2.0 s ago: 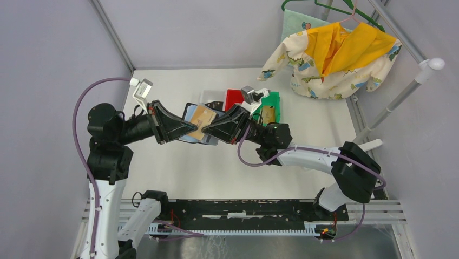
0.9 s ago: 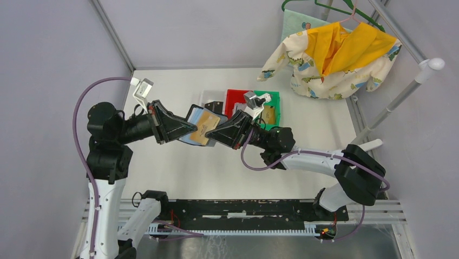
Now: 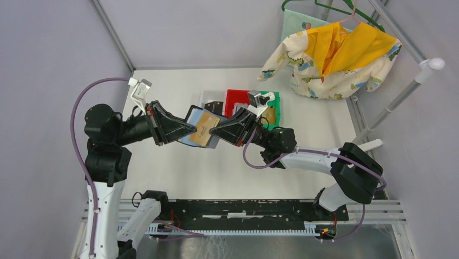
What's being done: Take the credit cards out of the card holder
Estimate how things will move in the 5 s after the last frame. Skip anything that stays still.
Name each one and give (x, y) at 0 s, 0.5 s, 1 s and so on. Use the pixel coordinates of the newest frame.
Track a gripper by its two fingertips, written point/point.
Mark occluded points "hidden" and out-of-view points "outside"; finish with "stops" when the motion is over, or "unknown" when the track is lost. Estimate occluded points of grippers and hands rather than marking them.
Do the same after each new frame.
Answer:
black card holder with blue sleeves: (201, 127) (200, 126) (199, 124) (200, 127) (200, 128) (202, 131) (203, 134) (204, 137) (204, 140) (204, 148) (205, 150)
gold credit card: (204, 129) (205, 129) (215, 128) (245, 96) (268, 111) stops
silver card with dark stripe: hidden hidden hidden (209, 129) (209, 131) (210, 134) (211, 137) (212, 140) (212, 144) (212, 151) (212, 154)
robot's left gripper: (196, 127)/(196, 127) (196, 125)/(196, 126) (195, 124)/(195, 124) (194, 127)/(194, 127) (194, 127)/(194, 128) (194, 127)/(194, 128) (194, 128)/(194, 128) (194, 130)/(194, 130) (196, 142)/(196, 142) (196, 148)/(196, 148) (196, 150)/(196, 151)
robot's right gripper: (209, 130)/(209, 129) (210, 130)/(210, 130) (220, 129)/(220, 129) (250, 97)/(250, 97) (270, 109)/(270, 109) (266, 113)/(266, 113) (269, 114)/(273, 114) (254, 90)/(269, 82) (218, 125)/(217, 97) (212, 132)/(208, 105) (217, 137)/(211, 109)

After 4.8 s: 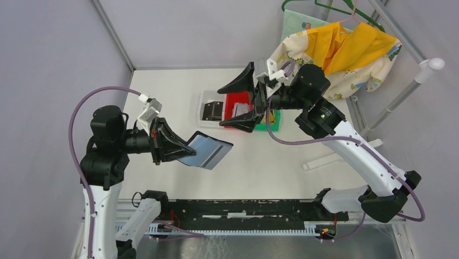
black card holder with blue sleeves: (206, 150) (204, 150) (202, 140) (201, 135) (201, 137) (202, 141) (203, 144) (200, 138) (201, 131) (205, 129) (206, 130)
silver card with dark stripe: (213, 153) (210, 155) (209, 148) (207, 145) (204, 149) (204, 153) (204, 155) (199, 152) (196, 147) (196, 143) (195, 142)
robot's left gripper: (196, 150)/(196, 150) (196, 151)/(196, 152) (192, 133)/(197, 150) (189, 136)/(194, 154) (192, 139)/(193, 139) (196, 139)/(196, 139) (196, 143)/(196, 143) (191, 134)/(196, 154) (191, 135)/(194, 152) (191, 138)/(193, 148) (191, 136)/(192, 146)
robot's right gripper: (219, 122)/(218, 92) (208, 151)/(201, 128) (195, 139)/(195, 139) (203, 129)/(203, 129) (200, 136)/(199, 135) (201, 142)/(199, 132) (197, 141)/(196, 138) (194, 133)/(194, 133) (199, 124)/(199, 124) (208, 126)/(208, 126) (212, 124)/(212, 124)

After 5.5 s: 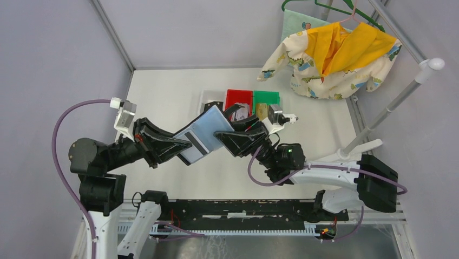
silver card with dark stripe: (191, 145) (192, 147) (191, 147) (190, 147) (188, 147) (188, 145) (189, 138) stops
robot's right gripper: (215, 131)/(213, 123) (212, 136)/(209, 122) (207, 133)/(207, 132) (214, 132)/(214, 132) (213, 136)/(213, 136) (220, 137)/(215, 125) (235, 114)/(236, 98) (202, 144)/(201, 135) (198, 146)/(196, 138) (204, 143)/(202, 135) (199, 142)/(197, 136)

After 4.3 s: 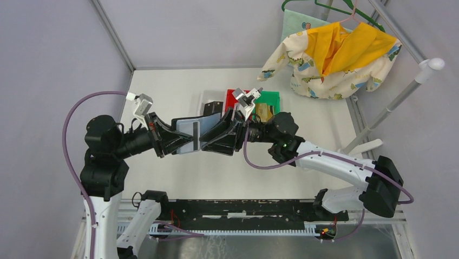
robot's right gripper: (202, 145)/(200, 137) (202, 144)/(200, 137) (197, 139)/(195, 134) (195, 132)/(195, 132) (198, 140)/(198, 140) (202, 143)/(202, 143) (200, 143)/(197, 140) (197, 142)/(193, 139) (190, 135)/(190, 135) (193, 139)/(193, 139) (199, 140)/(199, 140)

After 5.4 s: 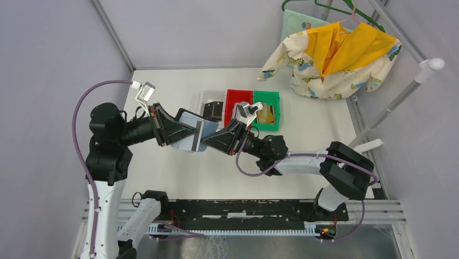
silver card with dark stripe: (191, 135) (191, 136) (191, 137) (194, 136) (203, 134) (228, 116) (231, 99) (234, 104) (237, 109) (239, 111) (240, 112)
robot's left gripper: (196, 128)/(197, 129) (196, 128)/(197, 129) (196, 129)/(196, 129) (197, 128)/(197, 129) (194, 123)/(195, 124) (188, 119)/(189, 120) (187, 121)/(188, 122) (188, 126)/(189, 127) stops
robot's right gripper: (202, 140)/(201, 140) (201, 145)/(197, 141) (195, 144)/(195, 144) (198, 142)/(198, 142) (203, 141)/(203, 141) (234, 121)/(234, 121) (233, 106)/(233, 106) (237, 114)/(237, 114) (241, 113)/(241, 113) (245, 104)/(248, 104) (235, 92)/(248, 84)

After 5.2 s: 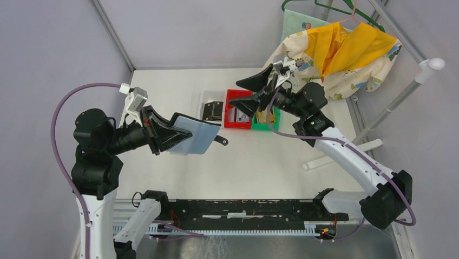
black card holder with blue sleeves: (194, 134) (193, 136) (192, 138) (197, 138) (198, 137) (196, 130) (189, 118) (184, 114) (186, 116) stops
robot's left gripper: (191, 130)/(192, 131) (193, 135)/(193, 137) (191, 133)/(193, 138) (190, 136)/(193, 142) (188, 133)/(189, 135) (188, 129)/(189, 131) (178, 110)/(179, 111) (181, 111)/(182, 112) (184, 115)/(185, 115) stops
robot's right gripper: (229, 100)/(236, 83) (209, 144)/(204, 123) (201, 136)/(201, 136) (205, 133)/(205, 133) (206, 137)/(206, 137) (211, 135)/(212, 118) (215, 151)/(226, 129) (196, 156)/(202, 148) (178, 150)/(182, 141) (181, 137)/(184, 130) (185, 135)/(187, 132)

